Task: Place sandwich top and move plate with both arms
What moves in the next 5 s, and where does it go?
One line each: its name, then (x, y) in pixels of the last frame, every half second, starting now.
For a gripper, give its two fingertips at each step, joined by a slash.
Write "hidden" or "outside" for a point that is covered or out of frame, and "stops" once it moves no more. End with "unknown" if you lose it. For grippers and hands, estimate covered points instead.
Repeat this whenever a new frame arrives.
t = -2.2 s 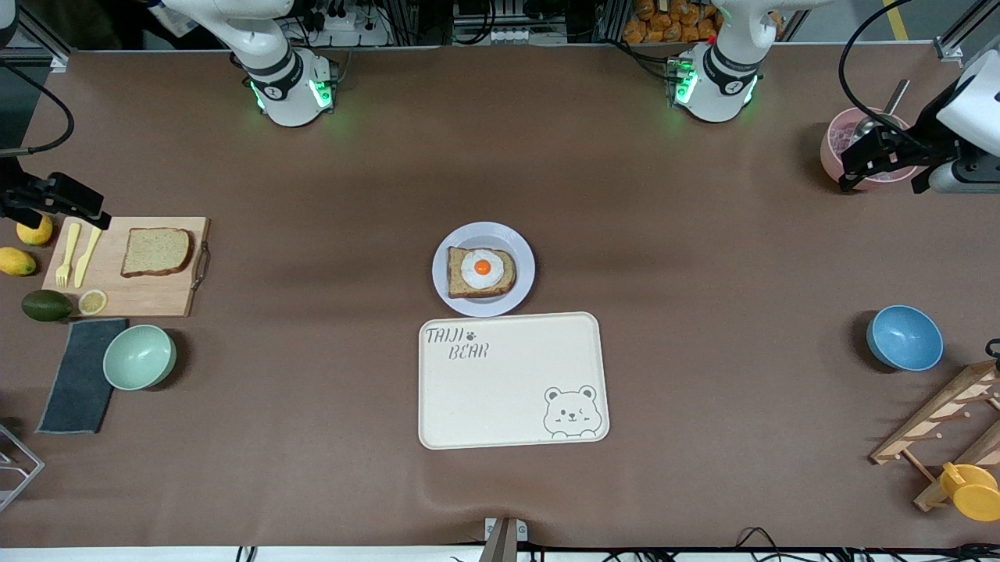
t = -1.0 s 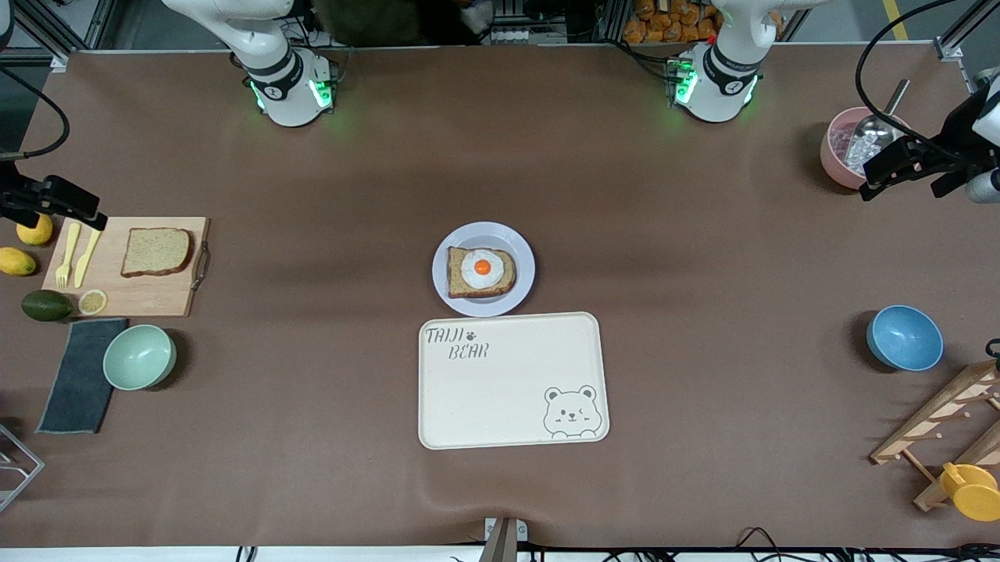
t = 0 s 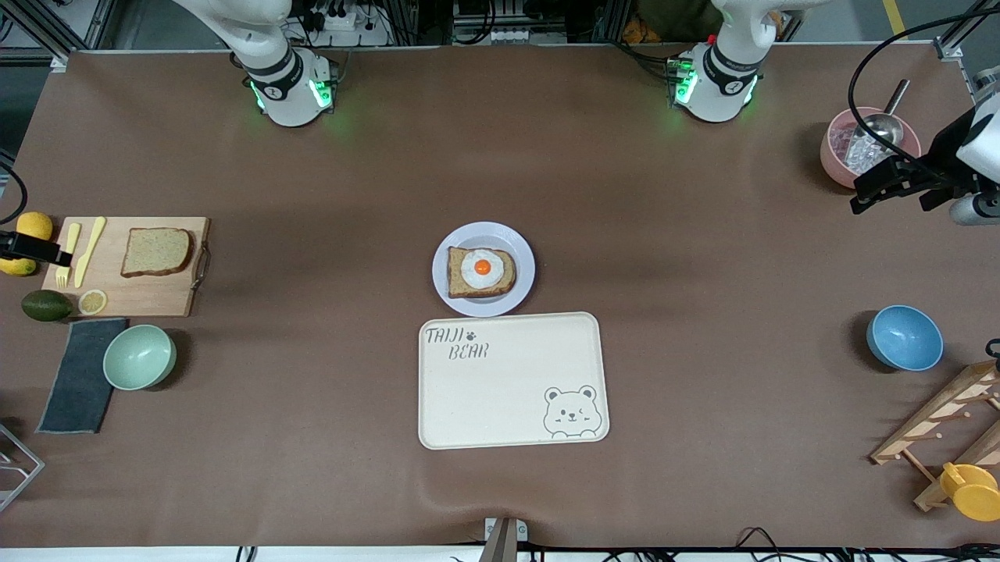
plain bread slice: (156, 251) (156, 251) (156, 251) (156, 251) (156, 251) (156, 251) (157, 252) (159, 254) (161, 256) (167, 258) (183, 255)
robot's right gripper: (14, 254)/(66, 261) (33, 256)/(78, 263) (52, 258)/(92, 259) (67, 264)/(104, 262) (90, 262)/(120, 258) (104, 257)/(131, 252) (119, 256)/(138, 252) (129, 257)/(136, 255) (132, 259)/(135, 259) (139, 259)/(142, 258) (153, 257)/(155, 256)

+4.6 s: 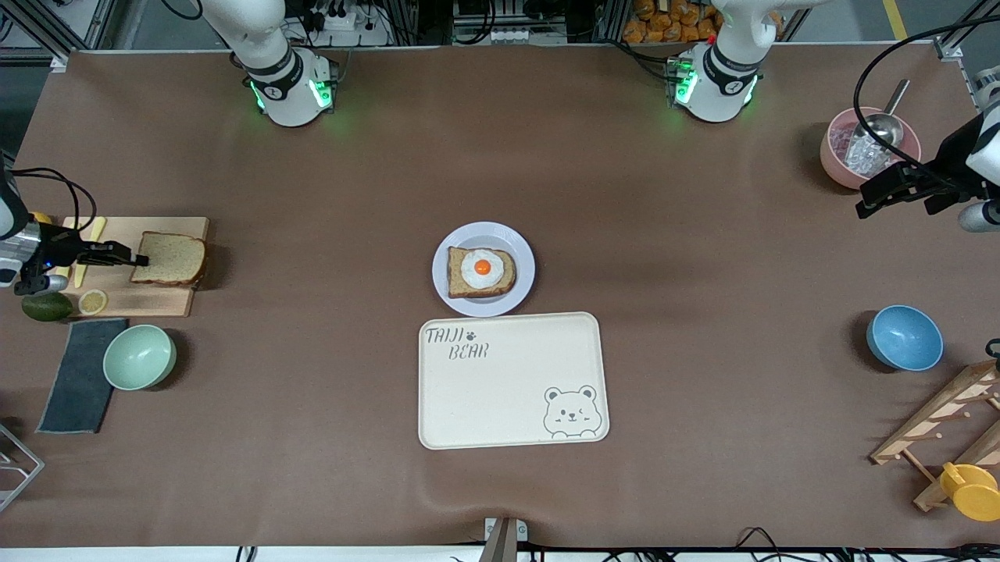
plain bread slice: (169, 259) (193, 254) (272, 252) (344, 252) (404, 255) (464, 257) (483, 263) stops
robot's left gripper: (861, 213)/(924, 209) (861, 214)/(924, 210) (860, 215)/(922, 211) (860, 215)/(922, 211) (860, 215)/(922, 211) (860, 215)/(922, 211) (864, 216)/(926, 211) (863, 216)/(924, 212) (860, 218)/(921, 213) (854, 222)/(914, 217) (838, 226)/(893, 223)
robot's right gripper: (143, 261)/(145, 261) (163, 257)/(165, 256) (233, 251)/(236, 251) (331, 251)/(334, 251) (418, 241)/(421, 241) (444, 251)/(447, 251) (457, 259)/(460, 260) (455, 259)/(458, 260) (452, 259)/(458, 260) (442, 258)/(465, 260) (421, 256)/(455, 263)

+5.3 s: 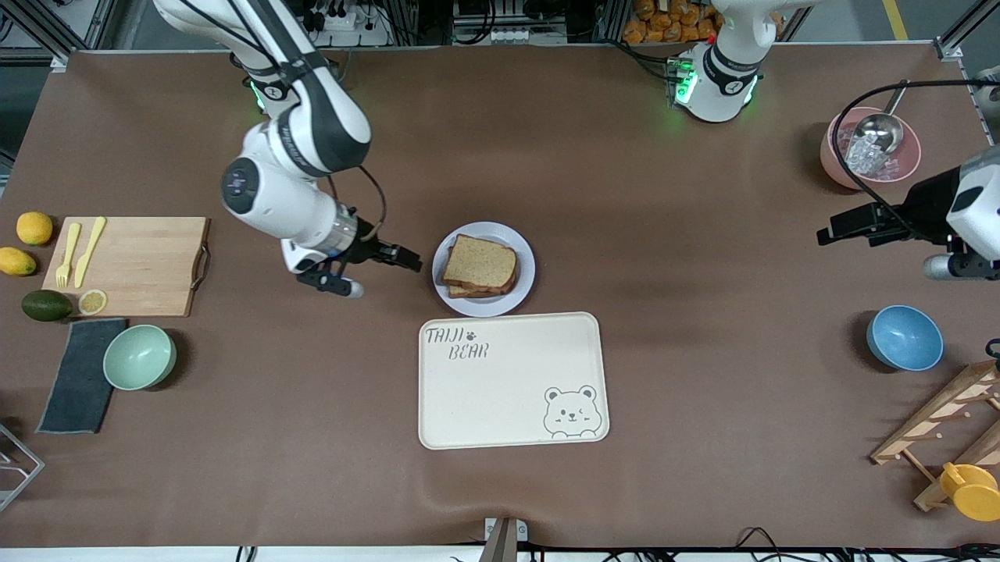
robot's left gripper: (821, 239)/(868, 241) (772, 273)/(807, 273) (725, 276)/(752, 274) (696, 281)/(718, 280) (672, 284)/(689, 287) (640, 287)/(650, 291) (612, 279)/(620, 284) (583, 269)/(588, 277) (558, 268)/(565, 274) (553, 272)/(559, 278) (548, 274)/(554, 279)
robot's right gripper: (384, 258)/(420, 267) (283, 274)/(322, 284) (175, 290)/(216, 293) (77, 243)/(133, 243) (29, 217)/(93, 218) (43, 224)/(105, 224) (27, 228)/(93, 226) stops

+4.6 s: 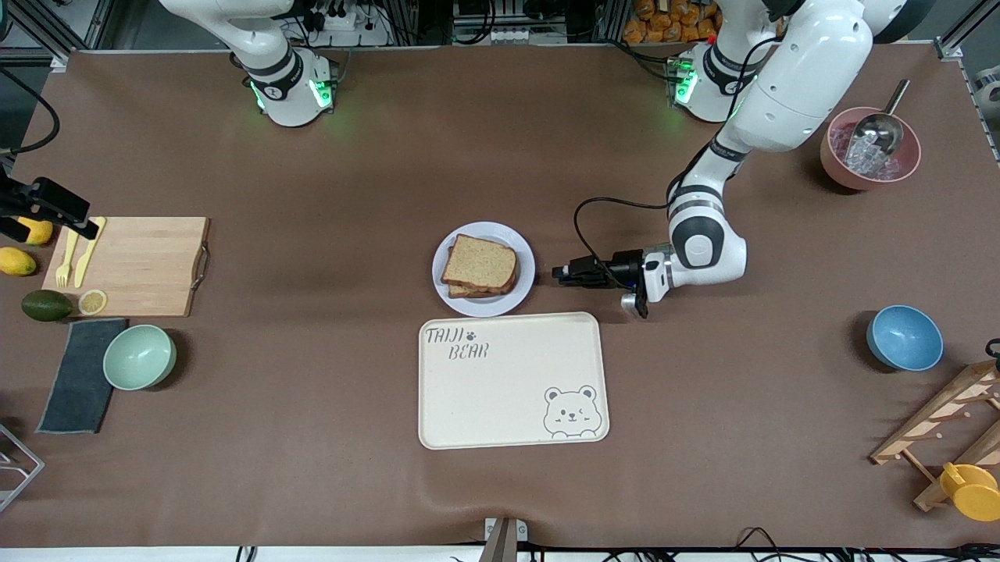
plain bread slice: (480, 262) (480, 262) (480, 262) (480, 262) (480, 262) (477, 262) (462, 258) (451, 258) (462, 278) (490, 315) (528, 351)
white round plate: (483, 269) (483, 269) (483, 269) (483, 269) (483, 269) (481, 269) (468, 264) (458, 265) (467, 285) (494, 320) (532, 354)
bread slice with fried egg: (481, 272) (481, 272) (481, 272) (481, 272) (481, 272) (478, 272) (465, 267) (455, 268) (464, 289) (492, 325) (531, 360)
robot's left gripper: (552, 273)/(558, 279) (546, 274)/(552, 279) (537, 272)/(544, 278) (531, 270)/(537, 275) (525, 268)/(529, 272) (524, 269)/(525, 270) (511, 263)/(511, 263) (499, 259)/(499, 260) (510, 273)/(510, 274) (544, 310)/(544, 311) (582, 338)/(582, 339)

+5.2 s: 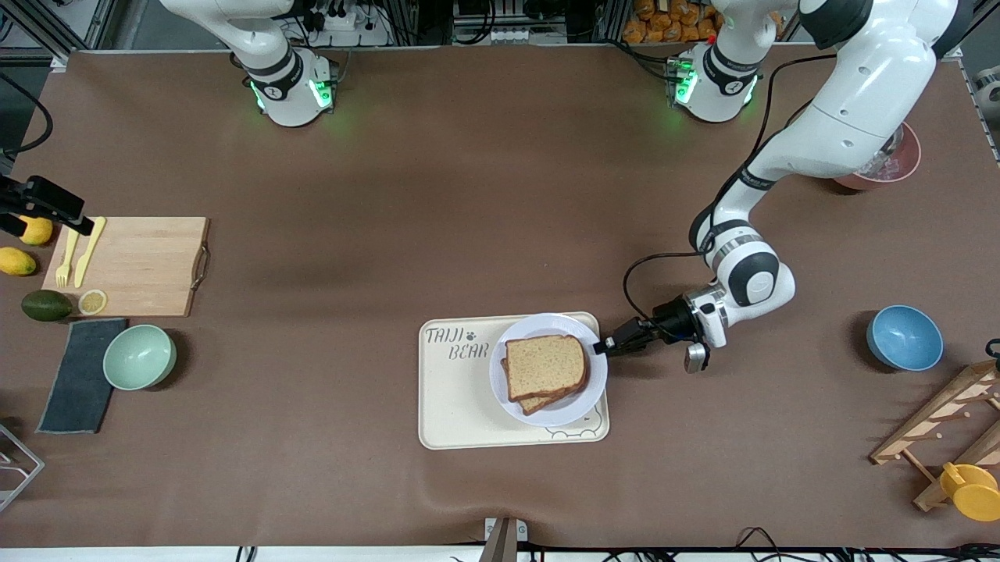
plain bread slice: (544, 367) (533, 370) (523, 367) stops
white round plate: (548, 370) (537, 371) (528, 367) stops
bread slice with fried egg: (547, 376) (535, 377) (527, 373) stops
robot's left gripper: (595, 351)/(595, 351) (582, 355)/(582, 356) (571, 352)/(571, 352) (569, 351)/(570, 353) (578, 350)/(580, 360) (583, 351)/(587, 356) (592, 352)/(600, 347) (609, 352)/(629, 342) (663, 337)/(695, 331) (747, 294)/(799, 295) (817, 261)/(884, 258)

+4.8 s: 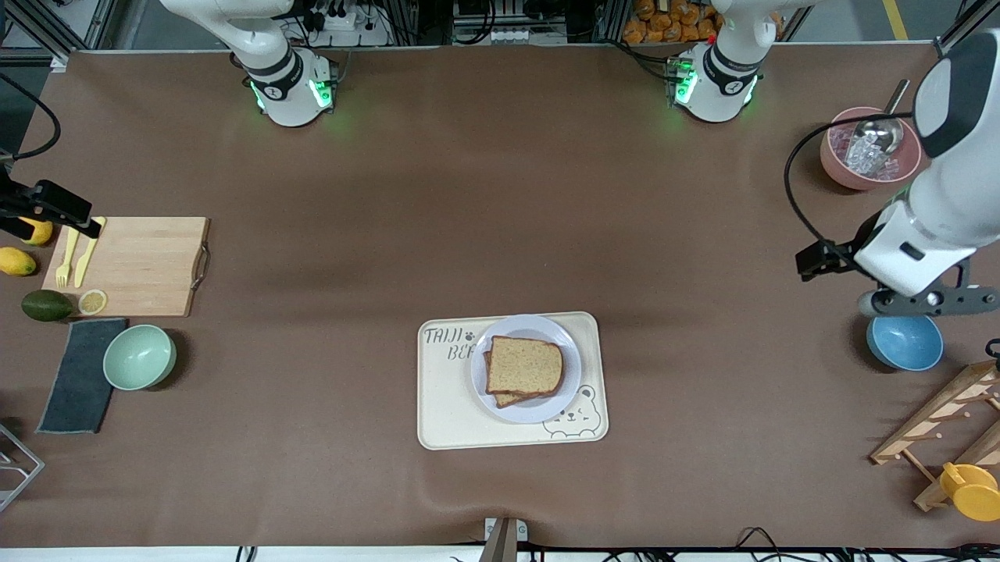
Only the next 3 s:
robot's left gripper: (805, 276)/(869, 274) (833, 249)/(902, 244) (873, 228)/(943, 218) (884, 216)/(955, 206) (880, 199)/(949, 190) (856, 191)/(926, 185) (859, 190)/(928, 184)

